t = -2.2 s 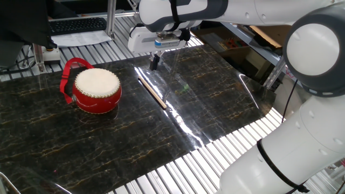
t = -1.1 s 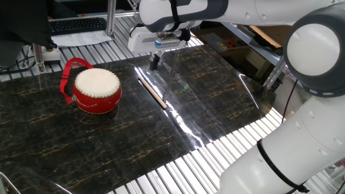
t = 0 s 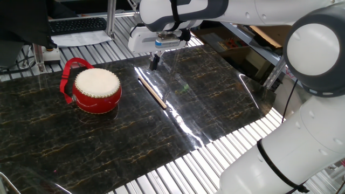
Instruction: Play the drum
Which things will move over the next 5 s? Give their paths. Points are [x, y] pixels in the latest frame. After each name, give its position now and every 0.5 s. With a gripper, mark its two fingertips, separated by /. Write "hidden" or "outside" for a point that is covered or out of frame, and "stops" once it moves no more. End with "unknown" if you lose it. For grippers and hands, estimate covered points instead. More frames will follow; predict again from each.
gripper: [153, 70]/[153, 70] [153, 70]/[153, 70] [153, 70]/[153, 70] [153, 70]/[153, 70] [163, 68]/[143, 72] stops

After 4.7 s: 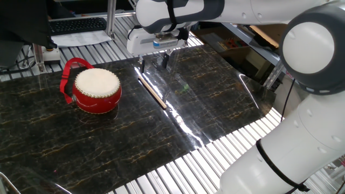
gripper: [163, 68]/[143, 73] [163, 68]/[144, 73] [161, 67]/[142, 72] [158, 62]/[141, 67] [160, 62]/[144, 67] [160, 62]/[144, 66] [161, 62]/[145, 66] [162, 64]/[145, 68] [163, 70]/[147, 74] [163, 76]/[148, 80] [164, 77]/[148, 81]

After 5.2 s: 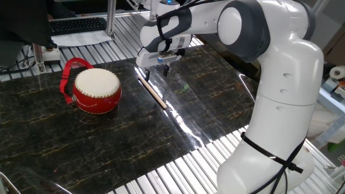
gripper: [164, 77]/[148, 81] [164, 79]/[148, 83] [163, 81]/[148, 86] [163, 89]/[149, 94] [163, 92]/[148, 97] stops

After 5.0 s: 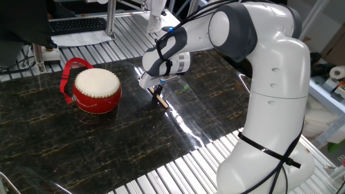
wooden drumstick: [154, 93] [154, 93] [154, 89] [155, 84] [156, 82] [156, 80] [152, 80] [146, 81] [140, 82] [139, 83] [127, 86]
gripper: [163, 94]/[149, 99] [163, 94]/[149, 99] [157, 94]/[156, 95] [158, 86]/[156, 86] [158, 83]/[157, 83] [158, 83]/[157, 83] [154, 81]/[152, 81] [151, 81]/[149, 82] [144, 84]/[143, 85] [141, 85]/[140, 86] [132, 88]/[130, 88]

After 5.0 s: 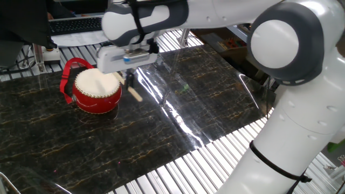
wooden drumstick: [127, 86] [115, 90] [111, 92] [109, 94] [107, 90] [107, 78] [107, 79] [107, 85] [113, 90] [115, 88] [114, 81]
gripper: [132, 88]/[130, 88] [119, 91]/[117, 92] [116, 95]/[115, 95] [113, 97]/[111, 98] [111, 94]/[109, 94] [111, 82]/[109, 83] [111, 79]/[109, 80] [110, 86]/[108, 87] [116, 92]/[114, 93] [119, 90]/[117, 91] [117, 80]/[115, 80]

